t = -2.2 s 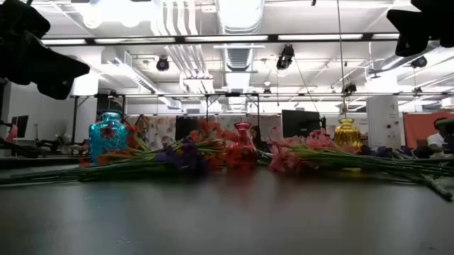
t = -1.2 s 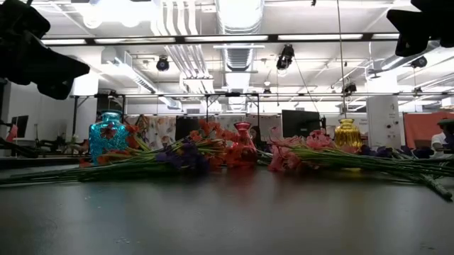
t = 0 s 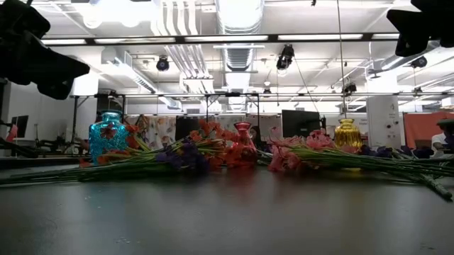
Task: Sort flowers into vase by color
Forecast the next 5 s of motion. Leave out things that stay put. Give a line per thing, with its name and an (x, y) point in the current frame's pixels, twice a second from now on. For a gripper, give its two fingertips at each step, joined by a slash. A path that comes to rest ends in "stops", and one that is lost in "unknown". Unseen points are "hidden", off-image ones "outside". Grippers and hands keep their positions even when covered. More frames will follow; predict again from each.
left gripper: (89, 71)/(89, 67) (89, 71)/(89, 67) (89, 71)/(89, 67) (89, 71)/(89, 67) (89, 71)/(89, 67) (90, 59)/(90, 55) (90, 2)/(89, 0) (88, 2)/(87, 0) (103, 7)/(101, 2) (102, 26)/(102, 22) outside
right gripper: (387, 16)/(389, 11) (387, 16)/(389, 11) (387, 16)/(389, 11) (387, 16)/(389, 11) (387, 16)/(389, 11) (387, 16)/(389, 11) (376, 21)/(377, 13) (365, 32)/(367, 10) (359, 34)/(357, 13) (340, 50)/(333, 30) (341, 66)/(331, 53)

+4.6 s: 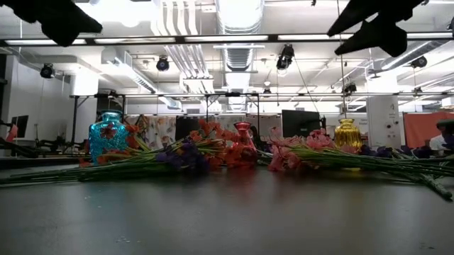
pink flower bunch: (335, 157) (335, 157) (335, 157) (335, 157) (335, 157) (335, 157) (329, 156) (322, 148) (312, 94) (291, 64) (271, 34)
left gripper: (101, 31)/(101, 27) outside outside (138, 6)/(140, 1) (139, 8)/(140, 4) (139, 10)/(140, 5) stops
right gripper: (336, 53)/(328, 34) (343, 69)/(331, 58) (344, 80)/(329, 71) (351, 114)/(331, 113) (346, 146)/(326, 152) (338, 158)/(319, 166) (330, 162)/(318, 168) (320, 156)/(314, 159) (295, 93)/(288, 94) outside outside

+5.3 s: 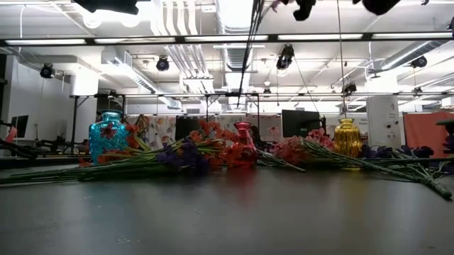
pink flower bunch: (258, 16) (263, 24) (260, 36) (257, 45) (260, 51) (266, 57) (278, 61) (284, 63) (287, 64) stops
left gripper: (137, 13)/(138, 8) (137, 14)/(138, 9) (136, 15)/(138, 11) (136, 17)/(137, 13) (135, 19)/(136, 15) (134, 21)/(135, 17) (133, 24)/(135, 19) (133, 24)/(135, 20) (132, 28)/(134, 24) (119, 53)/(121, 49) (109, 101)/(113, 96)
right gripper: outside (261, 8)/(258, 5) (251, 28)/(248, 24) (246, 42)/(242, 38) (248, 54)/(239, 49) (254, 62)/(241, 54) (266, 64)/(250, 52) (275, 66)/(261, 50) (286, 51)/(271, 31) (319, 46)/(308, 12) (331, 54)/(324, 32)

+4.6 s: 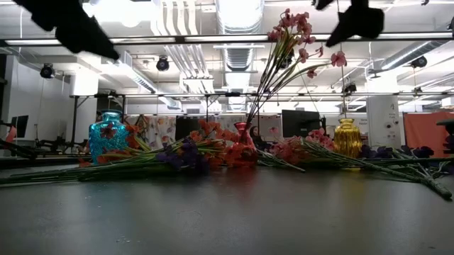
purple flower bunch: (138, 164) (138, 164) (138, 164) (142, 160) (149, 141) (132, 94) (115, 46) (110, 19) (123, 23) (126, 25) (132, 27)
left gripper: (116, 59)/(118, 55) (107, 111)/(112, 107) (102, 159)/(108, 154) (103, 177)/(110, 172) (100, 163)/(105, 159) outside outside outside (112, 34)/(113, 30) (117, 37)/(118, 33) (122, 44)/(123, 40)
right gripper: (326, 45)/(316, 8) (333, 56)/(325, 38) (337, 65)/(332, 62) (336, 64)/(331, 62) (334, 64)/(330, 59) (325, 60)/(322, 45) (316, 56)/(314, 32) (303, 50)/(301, 20) (285, 41)/(282, 11) (283, 46)/(280, 18) (282, 45)/(278, 16)

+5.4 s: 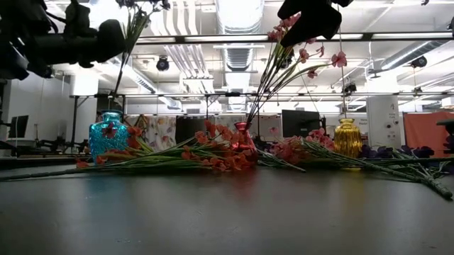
purple flower bunch: (134, 30) (135, 39) (138, 61) (139, 68) stops
left gripper: (125, 47)/(126, 43) (127, 52)/(128, 47) (127, 57)/(131, 51) (125, 65)/(135, 54) (125, 71)/(138, 57) (128, 75)/(138, 59) (121, 67)/(125, 47) (114, 60)/(112, 35) (106, 55)/(99, 26) (103, 68)/(98, 42) (111, 77)/(111, 58)
right gripper: (282, 45)/(278, 16) (282, 45)/(278, 16) (282, 45)/(278, 16) (282, 45)/(279, 16) (283, 45)/(280, 15) (283, 45)/(280, 14) (311, 61)/(303, 37) (339, 77)/(326, 60) (359, 96)/(341, 85) (351, 127)/(327, 126) (342, 150)/(317, 159)

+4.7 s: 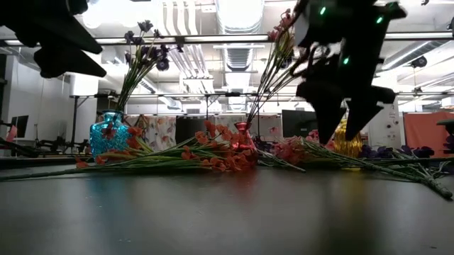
pink flower bunch: (321, 152) (321, 152) (316, 154) (314, 129) (313, 94) (316, 35) (239, 10) (196, 9) (192, 8) (191, 11) (190, 13)
left gripper: (106, 74)/(102, 50) (115, 79)/(116, 62) (117, 88)/(122, 73) (122, 89)/(127, 73) (134, 72)/(135, 48) (158, 35)/(157, 21) (183, 14)/(178, 6) (194, 21)/(194, 1) (196, 19)/(197, 7) (193, 23)/(194, 15) (190, 30)/(191, 23)
right gripper: (348, 140)/(323, 145) (338, 157)/(313, 168) (328, 164)/(323, 169) (336, 133)/(331, 135) (350, 94)/(346, 94) (320, 41)/(315, 40) outside outside outside outside outside

